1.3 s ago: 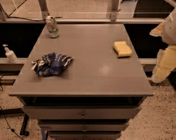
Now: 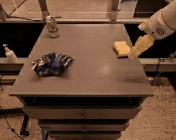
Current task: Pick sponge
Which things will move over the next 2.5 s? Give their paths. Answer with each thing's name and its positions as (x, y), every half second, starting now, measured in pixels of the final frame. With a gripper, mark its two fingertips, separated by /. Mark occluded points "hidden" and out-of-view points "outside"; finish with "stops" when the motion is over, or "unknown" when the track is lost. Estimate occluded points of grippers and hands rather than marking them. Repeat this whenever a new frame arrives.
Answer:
yellow sponge: (123, 49) (123, 49) (123, 49) (122, 48) (122, 46) (122, 45)
robot gripper: (131, 57)/(139, 27) (125, 57)/(135, 31) (123, 60)/(133, 38) (123, 57)/(130, 40) (123, 53)/(128, 41) (123, 51)/(126, 42)

